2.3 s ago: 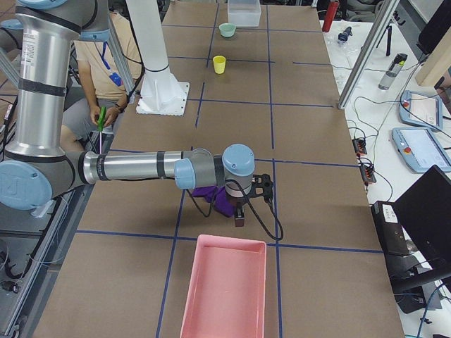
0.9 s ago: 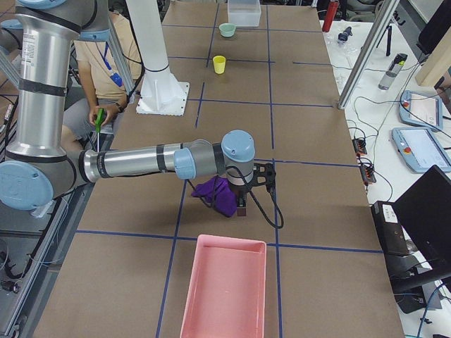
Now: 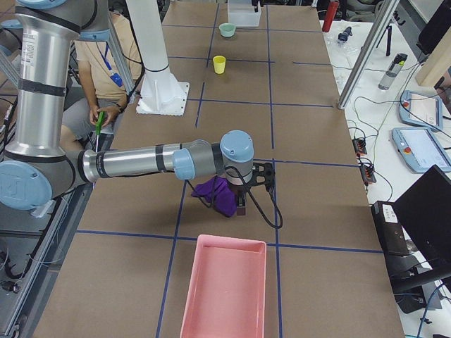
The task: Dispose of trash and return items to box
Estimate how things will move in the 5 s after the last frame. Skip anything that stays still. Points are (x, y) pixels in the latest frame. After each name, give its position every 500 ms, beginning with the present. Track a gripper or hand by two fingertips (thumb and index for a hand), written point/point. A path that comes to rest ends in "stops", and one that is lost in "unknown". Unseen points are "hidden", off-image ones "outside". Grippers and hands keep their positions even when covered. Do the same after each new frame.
yellow cup: (219, 65) (219, 65) (219, 65) (219, 65) (219, 65) (221, 65) (228, 52) (239, 31) (247, 14) (249, 7) (251, 5)
robot's left gripper: (260, 11)/(255, 16) (249, 30)/(247, 35) (231, 46)/(230, 51) (219, 54)/(218, 60) (220, 57)/(220, 63) (222, 61)/(221, 66) (222, 61)/(222, 62) (234, 40)/(234, 40) (250, 9)/(250, 9) outside (251, 4)/(251, 4)

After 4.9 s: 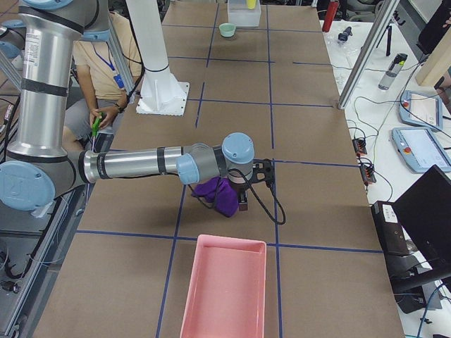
yellow cup: (251, 3) (250, 10) (250, 12) stops
purple cloth: (220, 196) (220, 196) (220, 196) (220, 196) (220, 196) (220, 196) (220, 196) (221, 198) (231, 215) (233, 236) (227, 263)
green-handled stick: (94, 133) (104, 134) (103, 133) (101, 131) stops
hand on the right: (97, 111)/(99, 127) (103, 116)/(106, 127) (104, 116)/(105, 127) (103, 116)/(103, 127) (102, 115)/(101, 127) (102, 115)/(101, 126) (101, 115)/(101, 124) (101, 114)/(101, 123) (101, 114)/(101, 122) (99, 105)/(98, 113) (93, 86)/(91, 94)
robot's left gripper: (251, 2)/(251, 2) (250, 11)/(250, 11) (248, 15)/(248, 15) (251, 13)/(249, 15) (257, 3)/(255, 7) outside/(258, 2) (259, 1)/(258, 5) (258, 10)/(257, 13) (258, 12)/(257, 16) (258, 15)/(257, 19) (256, 17)/(256, 21)
robot's right gripper: (240, 184)/(243, 206) (239, 184)/(242, 206) (239, 183)/(242, 206) (240, 179)/(242, 200) (238, 174)/(237, 193) (232, 173)/(229, 191) (228, 179)/(225, 196) (227, 182)/(226, 185) (239, 182)/(239, 182) (233, 234)/(233, 235) (218, 281)/(218, 282)

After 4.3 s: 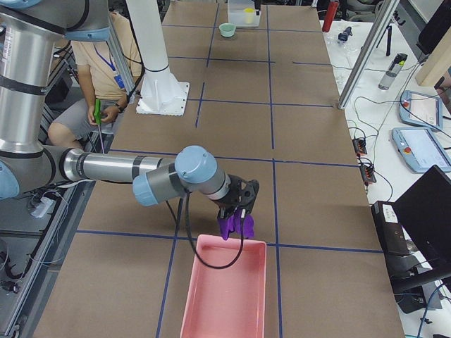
purple cloth: (236, 224) (230, 251) (223, 279) (218, 302) stops
hand on the right: (101, 113)/(101, 122) (96, 94)/(94, 102) (90, 75)/(86, 82) (85, 57)/(80, 63) (85, 44)/(80, 46) stops
robot's left gripper: (258, 14)/(257, 18) (257, 15)/(257, 20) (248, 20)/(248, 25) (237, 19)/(237, 25) (233, 26)/(233, 32) (228, 33)/(228, 39) (226, 38)/(226, 42) (232, 35)/(232, 35) (248, 12)/(248, 12) (251, 1)/(251, 2) (252, 2)/(252, 3)
robot's right gripper: (239, 206)/(239, 207) (223, 265)/(223, 266) (216, 289)/(215, 291) (228, 257)/(224, 281) (246, 206)/(242, 233) (253, 178)/(248, 203) (258, 166)/(253, 189) (259, 158)/(254, 180) (261, 157)/(256, 179) stops

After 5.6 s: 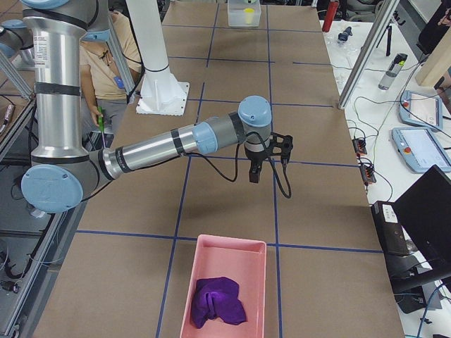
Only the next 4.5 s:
robot's left gripper: (248, 6)/(248, 6) (249, 7)/(249, 8) (255, 0)/(254, 5) outside/(253, 2) outside/(251, 3) outside/(250, 4) outside/(246, 1) outside/(245, 3) outside/(247, 4) outside/(248, 0)
robot's right gripper: (261, 158)/(257, 180) (260, 157)/(256, 179) (259, 160)/(255, 182) (258, 174)/(256, 197) (257, 182)/(256, 205) (252, 187)/(253, 210) (251, 190)/(252, 213) (251, 190)/(251, 213) (250, 195)/(251, 218) (249, 198)/(250, 221)

